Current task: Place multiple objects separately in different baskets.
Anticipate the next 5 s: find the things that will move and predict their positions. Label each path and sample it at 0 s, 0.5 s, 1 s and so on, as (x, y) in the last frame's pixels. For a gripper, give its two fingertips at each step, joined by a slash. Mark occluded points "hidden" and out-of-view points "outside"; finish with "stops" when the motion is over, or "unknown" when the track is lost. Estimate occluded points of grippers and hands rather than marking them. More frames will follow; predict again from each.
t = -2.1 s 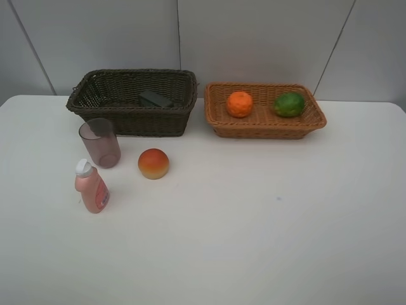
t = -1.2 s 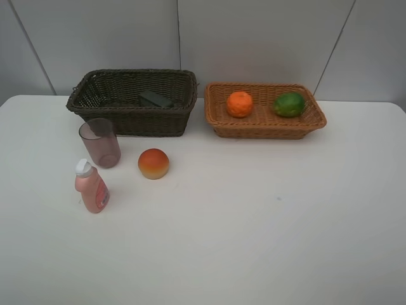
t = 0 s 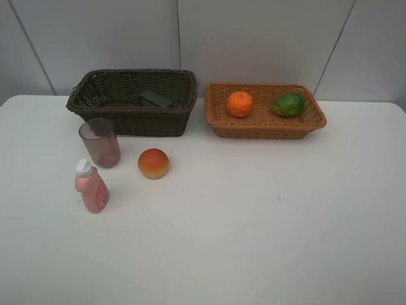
left gripper: outside outside outside (0, 111)/(49, 124) (42, 107)/(87, 120) (69, 120)/(110, 132) (84, 131)/(121, 142) (91, 138)/(126, 149) (94, 143)/(129, 155) (98, 149)/(131, 161) (99, 148)/(130, 159)

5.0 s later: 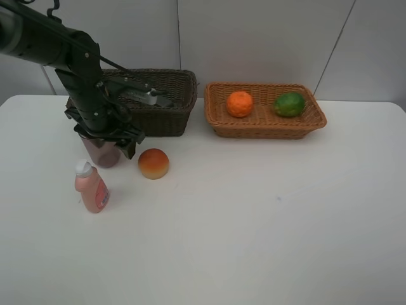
translucent purple cup: (100, 143) (101, 147) (101, 147) (100, 136) (81, 118) (79, 72) (86, 47) (103, 74) (115, 88) (122, 92) (122, 92)
left gripper: (99, 148)/(130, 159) (109, 149)/(118, 153) (109, 149)/(117, 153) (109, 141)/(117, 144) (93, 123)/(101, 126) (93, 76)/(101, 79) (98, 50)/(106, 53) (112, 75)/(119, 78) (124, 87)/(130, 90) (128, 88)/(138, 93) (114, 78)/(139, 88)

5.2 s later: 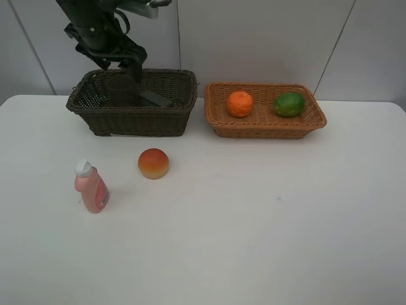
left gripper: (105, 69)/(138, 81) (77, 76)/(118, 88) (37, 117)/(86, 133) (29, 152)/(81, 165) (40, 171)/(91, 180) (57, 182)/(104, 190) (66, 185)/(111, 194) (68, 186)/(111, 195) (69, 183)/(112, 192) (73, 183)/(108, 190) (79, 183)/(100, 188)

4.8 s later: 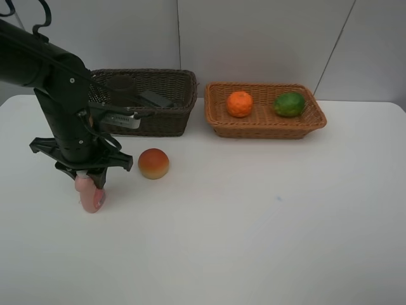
pink bottle with white cap: (89, 187) (89, 187) (89, 186) (88, 168) (99, 120) (123, 52) (150, 50) (167, 68) (169, 79) (171, 86) (174, 89)
left gripper: (79, 184)/(100, 189) (79, 183)/(100, 188) (79, 182)/(100, 187) (77, 165)/(99, 170) (88, 116)/(111, 121) (112, 46)/(134, 51) (141, 46)/(159, 50) (159, 65)/(175, 70) (162, 73)/(176, 78) (157, 74)/(177, 80) (148, 75)/(177, 86)

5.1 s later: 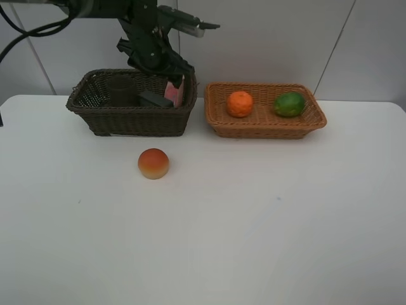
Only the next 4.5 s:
left gripper: (145, 76)/(177, 88) (148, 80)/(178, 97) (150, 85)/(179, 106) (150, 96)/(177, 121) (141, 126)/(165, 150) (140, 142)/(165, 165) (141, 147)/(165, 171) (138, 153)/(162, 177) (138, 159)/(161, 181) (139, 160)/(160, 179)

